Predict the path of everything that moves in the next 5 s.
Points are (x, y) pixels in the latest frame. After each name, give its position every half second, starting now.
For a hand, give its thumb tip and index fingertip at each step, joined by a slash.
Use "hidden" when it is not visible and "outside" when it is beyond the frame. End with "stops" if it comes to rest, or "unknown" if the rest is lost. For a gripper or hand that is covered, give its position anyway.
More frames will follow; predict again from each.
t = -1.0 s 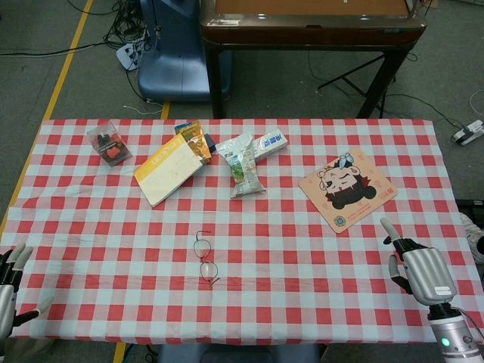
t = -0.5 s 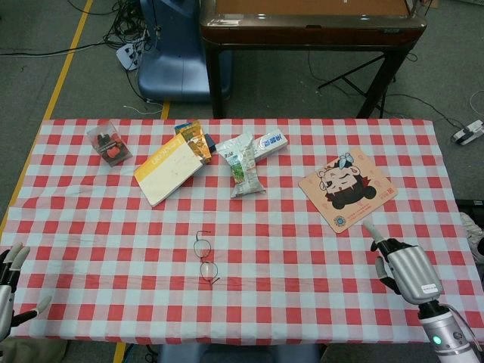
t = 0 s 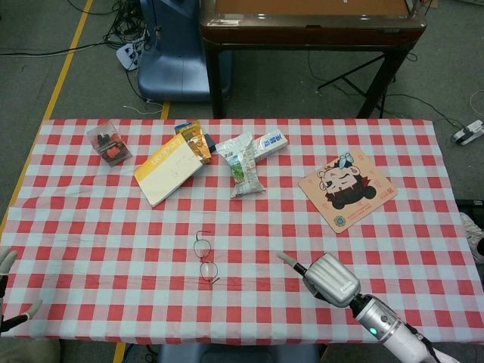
left robot hand: (41, 301)/(16, 253) (33, 306)/(5, 257) (29, 306)/(3, 257) (29, 306)/(2, 258) (28, 307)/(2, 259) (28, 307)/(2, 259) (30, 307)/(3, 259) (28, 307)/(2, 260) (26, 308)/(0, 261) stops
right robot hand: (305, 278)/(278, 254) (246, 311)/(215, 298) (227, 297)/(198, 283) (221, 277)/(196, 262) (216, 270)/(196, 255) (215, 265)/(196, 250) (224, 255)/(202, 238) (229, 239)/(208, 221) (220, 234)/(199, 215) (212, 249)/(190, 231) (216, 261)/(193, 244)

